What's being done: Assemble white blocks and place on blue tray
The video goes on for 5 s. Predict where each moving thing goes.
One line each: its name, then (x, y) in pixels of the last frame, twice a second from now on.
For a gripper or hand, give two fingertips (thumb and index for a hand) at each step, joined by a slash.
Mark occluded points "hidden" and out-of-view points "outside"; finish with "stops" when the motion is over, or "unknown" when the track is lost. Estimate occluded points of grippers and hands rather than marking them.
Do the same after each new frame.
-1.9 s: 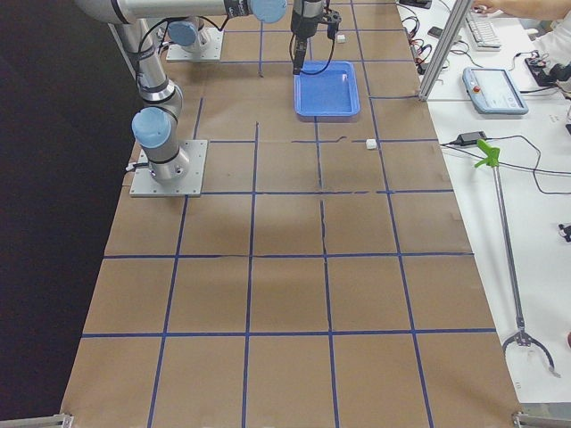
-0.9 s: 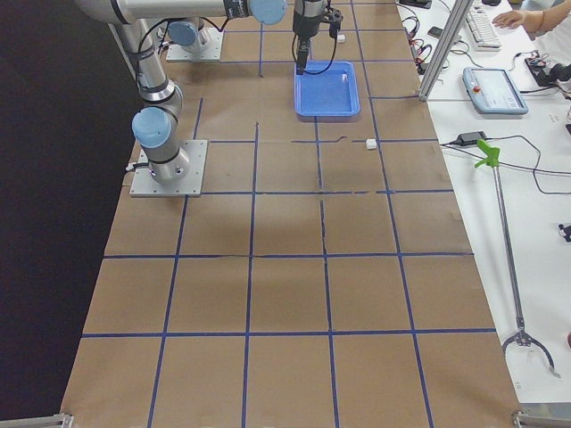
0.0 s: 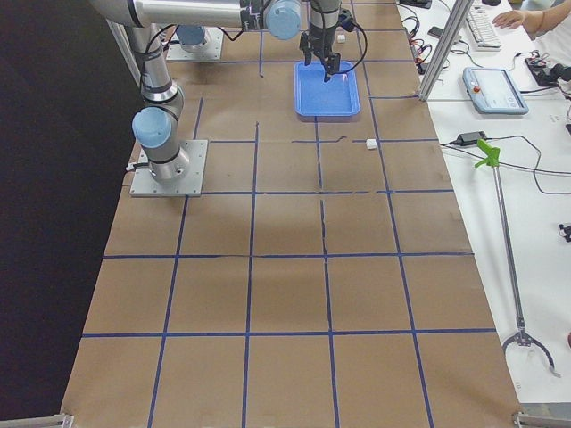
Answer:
white block: (341, 38) hidden hidden hidden hidden (339, 41) (333, 52) (327, 63) (322, 73) (320, 80) hidden
robot's left gripper: outside/(319, 1) (329, 13)/(331, 23) (334, 31)/(336, 41) (338, 35)/(339, 44) (339, 37)/(340, 42) (339, 39)/(337, 43) (330, 53)/(325, 56) (328, 65)/(320, 65) (325, 75)/(317, 75) (323, 83)/(316, 84) (328, 82)/(313, 83)
robot's right gripper: (311, 68)/(331, 81) (340, 83)/(366, 87) (373, 106)/(399, 106) (375, 126)/(398, 126) (364, 135)/(386, 132) (360, 141)/(381, 137) (360, 141)/(380, 139) (364, 142)/(376, 141) (368, 141)/(376, 140) (371, 134)/(380, 133) (365, 124)/(374, 125)

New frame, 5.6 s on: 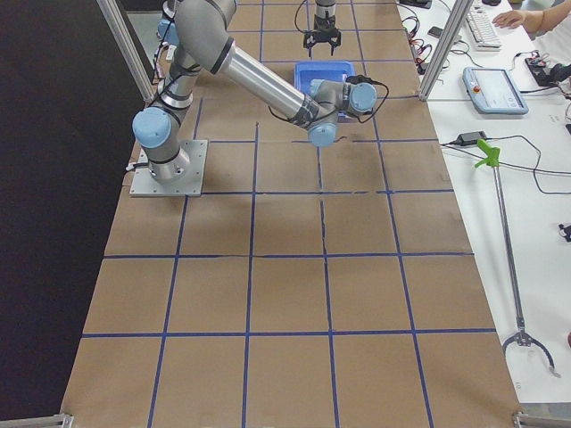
human hand: (501, 25)/(492, 22) (501, 25)/(492, 22) (501, 24)/(492, 21) (498, 11)/(491, 9) (497, 6)/(490, 4) (497, 7)/(490, 5) (498, 7)/(491, 5) (498, 7)/(491, 5) (499, 8)/(491, 5) (503, 10)/(491, 3) (495, 17)/(484, 12)
robot's left gripper: (330, 56)/(310, 57) (318, 22)/(297, 23) outside/(293, 1) outside outside stops
robot's right gripper: (346, 111)/(354, 112) (330, 91)/(338, 92) (318, 84)/(326, 84) (313, 89)/(320, 88) (310, 88)/(318, 88) (311, 88)/(318, 87) (314, 89)/(321, 88) stops

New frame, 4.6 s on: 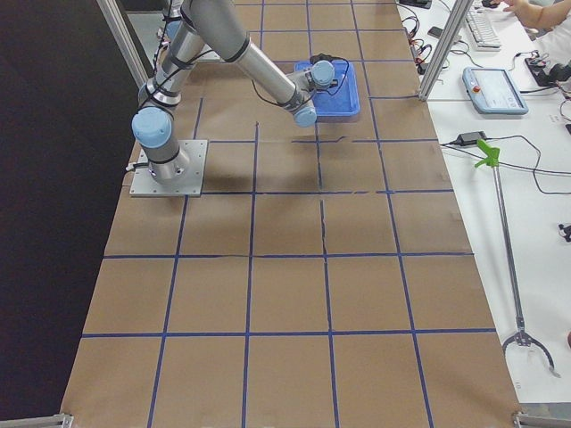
human hand: (503, 10)/(491, 3) (493, 18)/(483, 14) (483, 26)/(475, 25) (507, 36)/(505, 37) (533, 47)/(536, 50) (542, 51)/(549, 56) stops
robot's right gripper: (316, 87)/(323, 87) (316, 87)/(323, 87) (315, 87)/(323, 87) (315, 87)/(323, 87) (315, 87)/(323, 87) (313, 87)/(325, 86) (313, 85)/(332, 87) (321, 86)/(340, 93) (326, 94)/(342, 106) (313, 94)/(321, 110) (296, 72)/(298, 90)

